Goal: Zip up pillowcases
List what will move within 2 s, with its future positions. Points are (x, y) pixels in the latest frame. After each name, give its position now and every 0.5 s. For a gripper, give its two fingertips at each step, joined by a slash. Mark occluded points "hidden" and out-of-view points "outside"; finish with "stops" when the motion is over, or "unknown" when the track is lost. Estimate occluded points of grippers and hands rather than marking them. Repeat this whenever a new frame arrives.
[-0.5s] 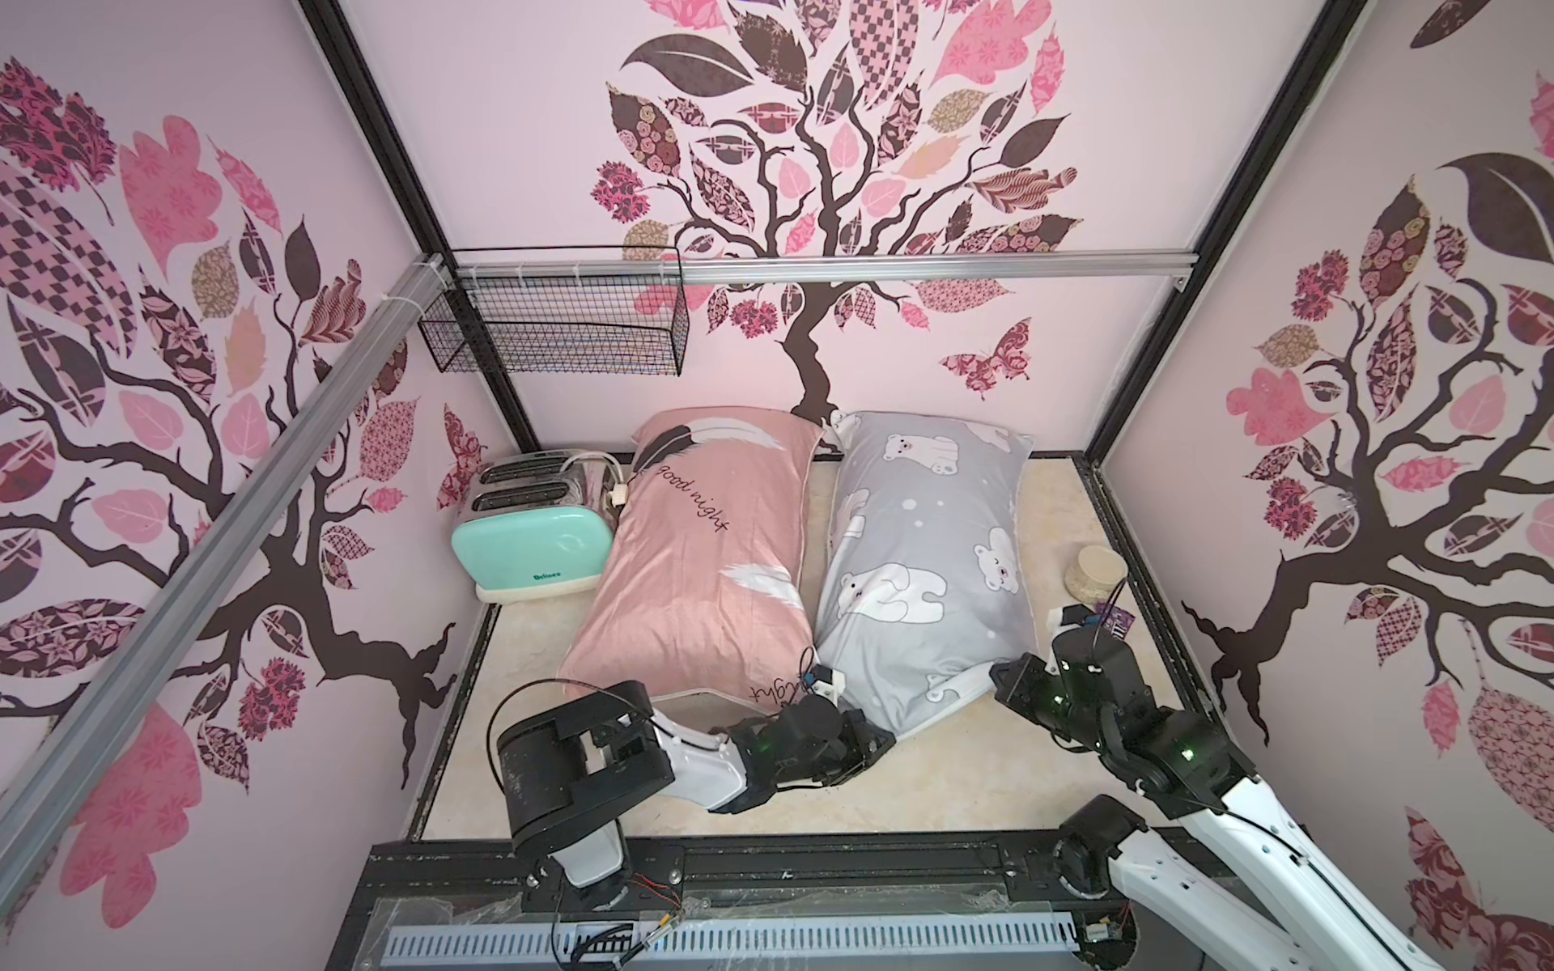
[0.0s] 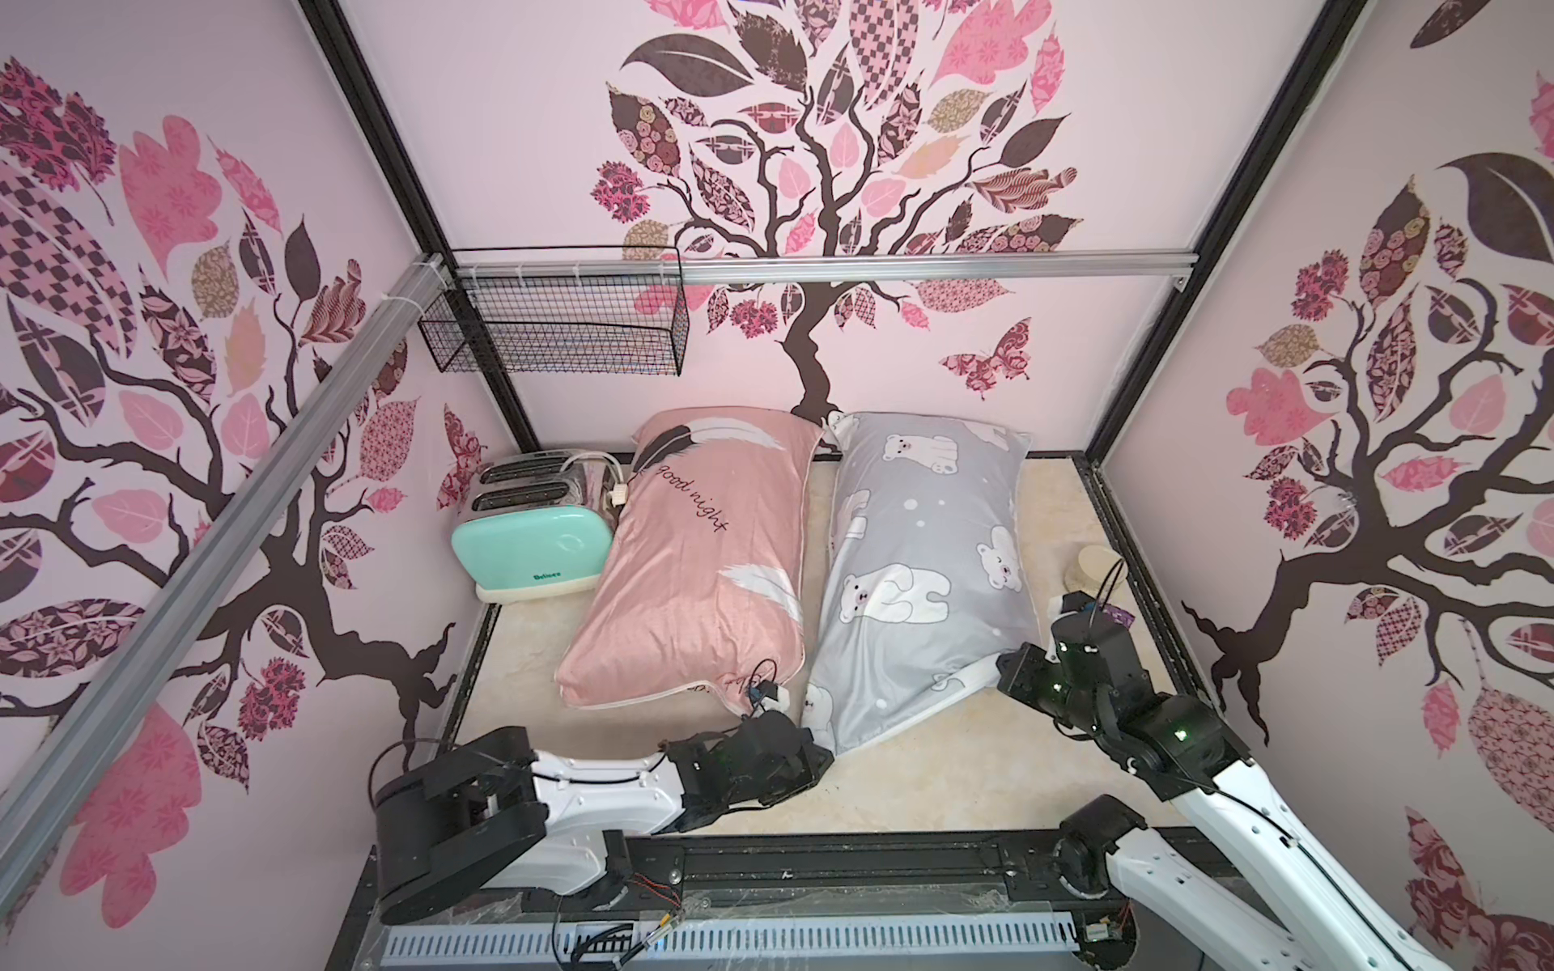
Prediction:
robot's left gripper: (829, 762)/(829, 761) (790, 727)/(814, 723) (622, 605)/(693, 592) (575, 598)/(636, 584) (578, 588)/(635, 575)
robot's right gripper: (1001, 658)/(1001, 659) (991, 626)/(1052, 643) (1027, 545)/(1097, 556) (1016, 572)/(1075, 585) (1019, 567)/(1079, 580)

